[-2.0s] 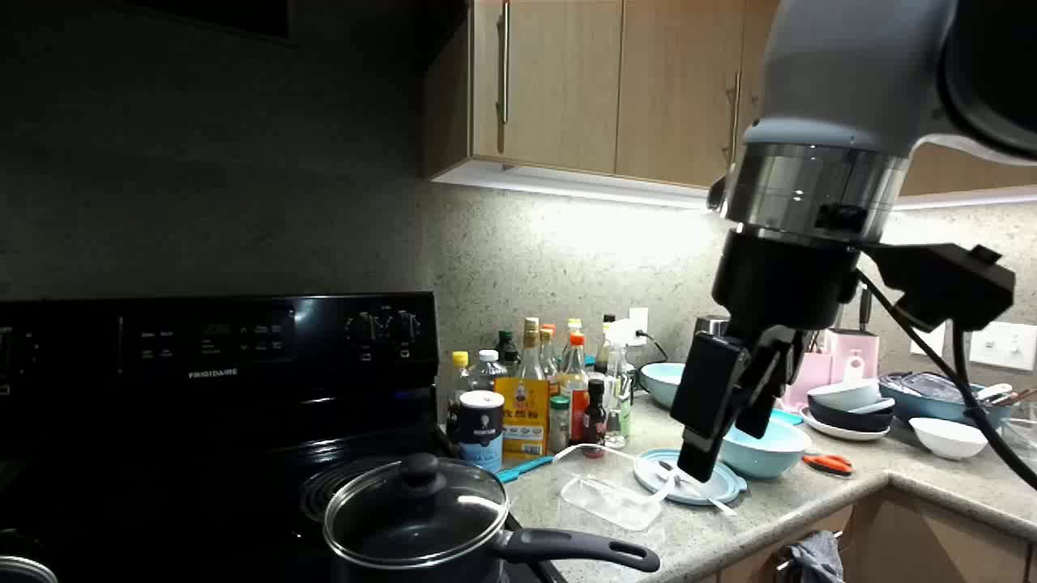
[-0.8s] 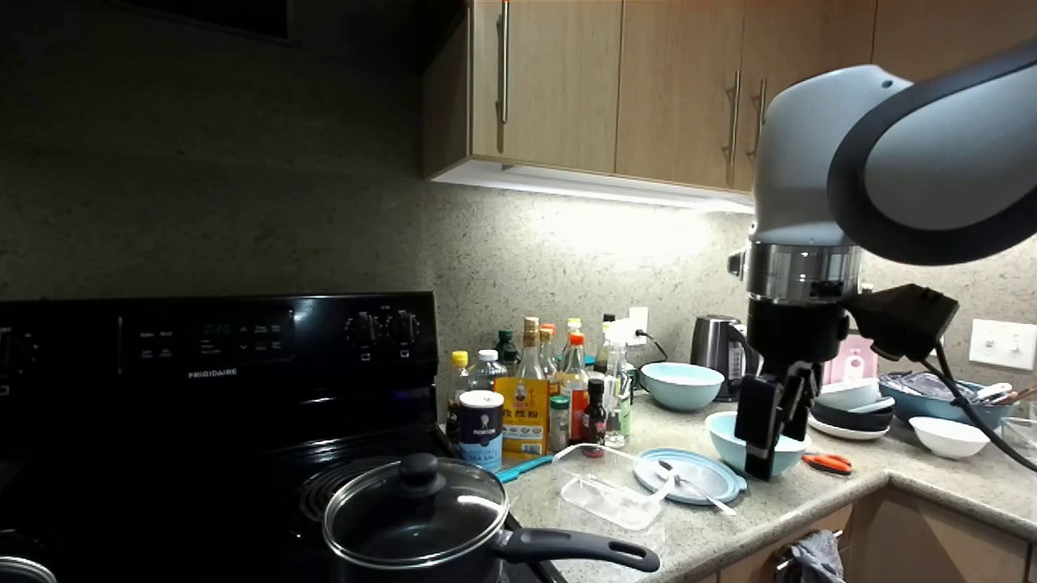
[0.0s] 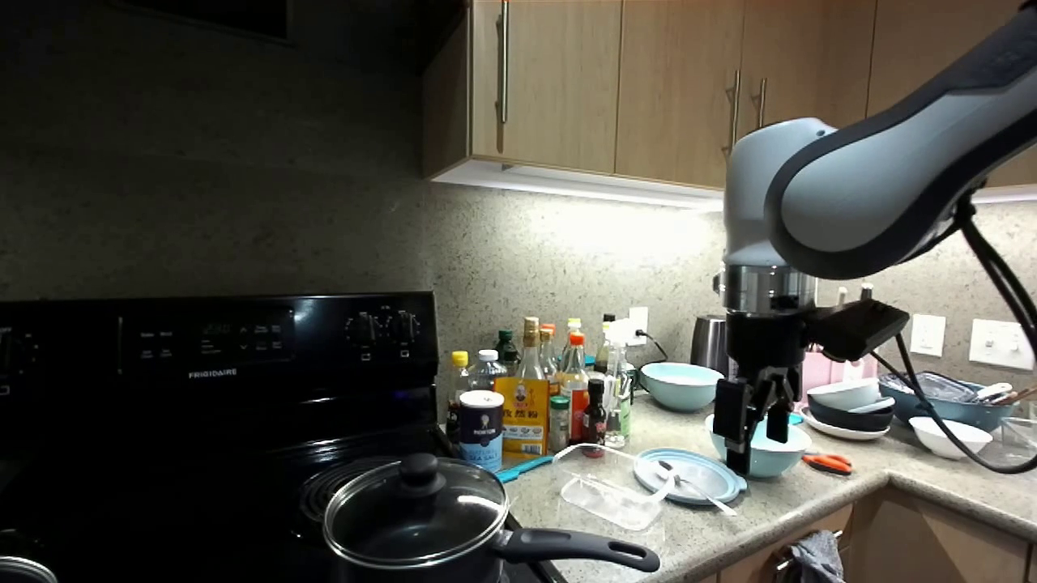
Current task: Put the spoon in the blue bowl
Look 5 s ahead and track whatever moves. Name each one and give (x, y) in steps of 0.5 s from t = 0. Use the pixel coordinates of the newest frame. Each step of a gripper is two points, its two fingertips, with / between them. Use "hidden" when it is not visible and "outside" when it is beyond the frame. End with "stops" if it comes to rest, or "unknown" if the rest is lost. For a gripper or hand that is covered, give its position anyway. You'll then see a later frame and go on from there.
gripper: (777, 442)/(740, 470) (745, 448)/(715, 471) (741, 448)/(710, 471) (745, 450)/(711, 469) (736, 460)/(702, 476) (734, 458)/(699, 474) (726, 461)/(692, 476) (721, 475)/(687, 491) (725, 477)/(691, 492) (712, 460)/(680, 473) (711, 464)/(681, 474)

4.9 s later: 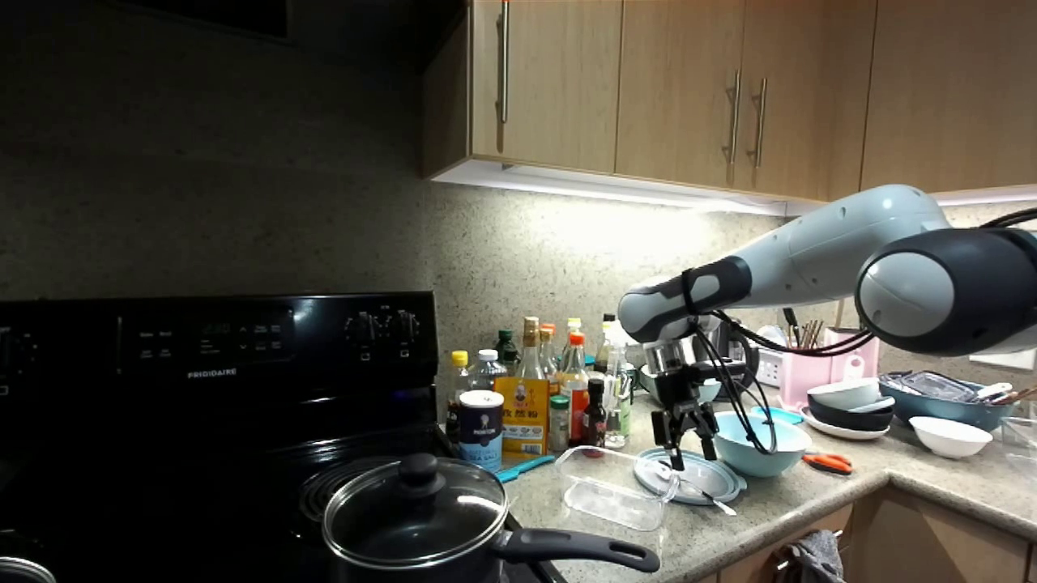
metal spoon: (695, 491) (695, 491) (695, 491) (695, 491) (695, 491) (695, 489) (697, 477) (697, 452) (717, 428) (733, 421) (743, 424)
clear plastic container: (616, 489) (608, 491) (587, 493) stops
gripper: (712, 461)/(681, 471) (702, 468)/(672, 479) (676, 468)/(646, 482) (686, 472)/(654, 486) (724, 483)/(689, 492) (718, 490)/(696, 495) (705, 492)/(701, 493) (698, 471)/(694, 472) (725, 430)/(721, 430) (741, 425)/(737, 426) (756, 445)/(752, 446)

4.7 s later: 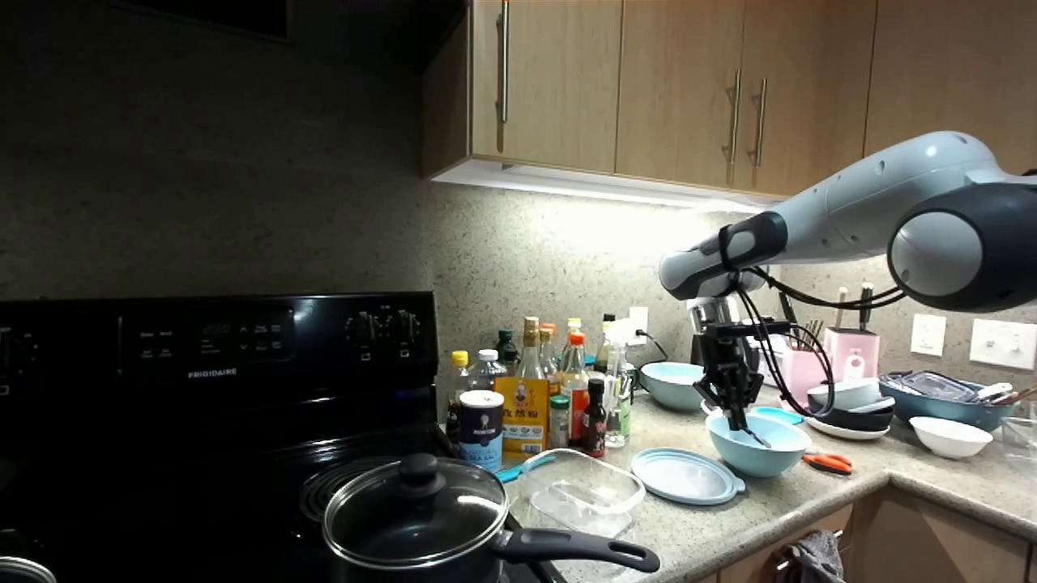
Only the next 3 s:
metal spoon: (734, 424) (751, 423) (768, 423) (767, 421) (767, 420) (770, 432) (773, 444)
gripper: (743, 430)/(738, 431) (769, 450)/(764, 450) (775, 429)/(770, 430) (768, 417)/(763, 418) (772, 422)/(768, 422) (779, 425)/(761, 427) (787, 418)/(748, 422)

